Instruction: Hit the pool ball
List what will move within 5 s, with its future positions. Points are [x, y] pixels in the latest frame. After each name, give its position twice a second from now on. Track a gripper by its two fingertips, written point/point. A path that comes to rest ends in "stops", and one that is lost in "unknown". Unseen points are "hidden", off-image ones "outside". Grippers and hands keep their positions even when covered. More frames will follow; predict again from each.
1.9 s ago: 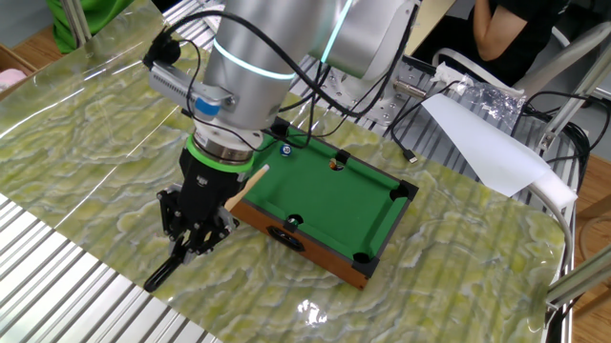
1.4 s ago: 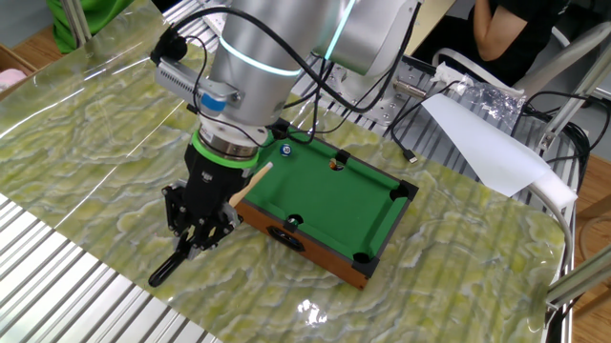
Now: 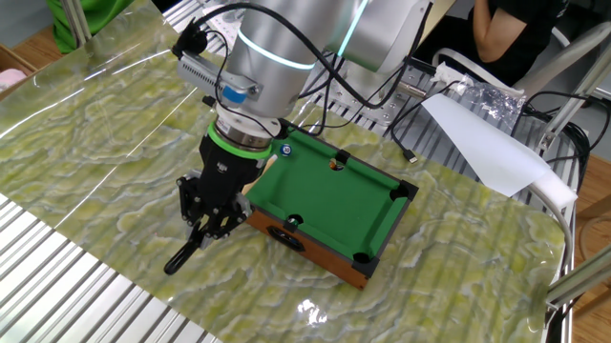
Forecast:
wooden pool cue with black handle: [222, 213] [228, 213] [232, 211] [235, 207] [235, 204] [236, 203] [241, 201] [242, 197] [241, 192] [241, 182] [247, 174]
black robot gripper: [189, 241]/[201, 249] [194, 240]/[206, 248] [200, 238]/[212, 245] [203, 234]/[216, 241] [204, 230]/[216, 237] [204, 230]/[216, 236] [209, 226]/[221, 233] [211, 223]/[223, 230] [210, 219]/[222, 226] [208, 212]/[221, 218] [212, 207]/[225, 214]

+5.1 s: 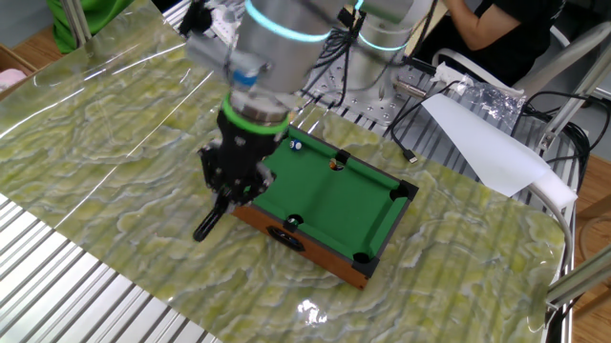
wooden pool cue with black handle: [248, 173] [248, 176] [249, 181] [259, 178] [279, 172] [296, 165] [302, 166] [306, 171] [308, 178] [309, 183] [309, 186]
black robot gripper: [214, 207]/[226, 213] [212, 211]/[225, 217] [211, 217]/[223, 224] [221, 215]/[233, 222] [242, 208]/[254, 214] [259, 200]/[271, 207] [265, 200]/[277, 207] [269, 204]/[281, 211] [271, 210]/[284, 216] [272, 213]/[284, 219] [272, 215]/[284, 222]

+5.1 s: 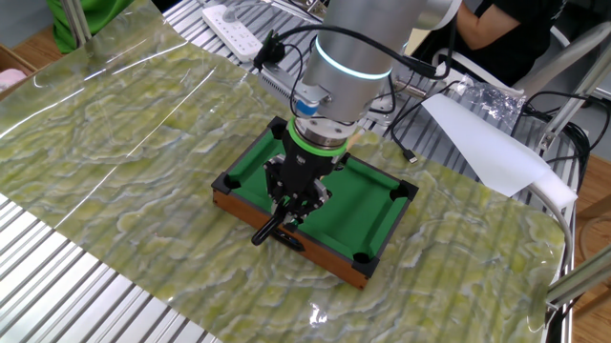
wooden pool cue with black handle: [309, 187] [311, 186] [306, 183] [280, 171] stops
black robot gripper: [272, 215]/[284, 222] [273, 215]/[285, 221] [274, 214]/[285, 221] [272, 213]/[285, 223] [272, 212]/[285, 223] [272, 212]/[285, 223] [272, 212]/[285, 223] [276, 197]/[290, 206] [282, 188]/[297, 197] [288, 179]/[303, 188] [291, 174]/[306, 183]

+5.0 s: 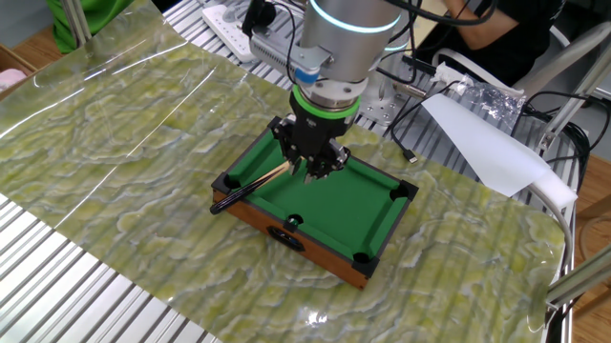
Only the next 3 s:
black robot gripper: [291, 174]/[306, 183] [291, 175]/[306, 184] [291, 176]/[304, 184] [288, 184]/[293, 187] stops

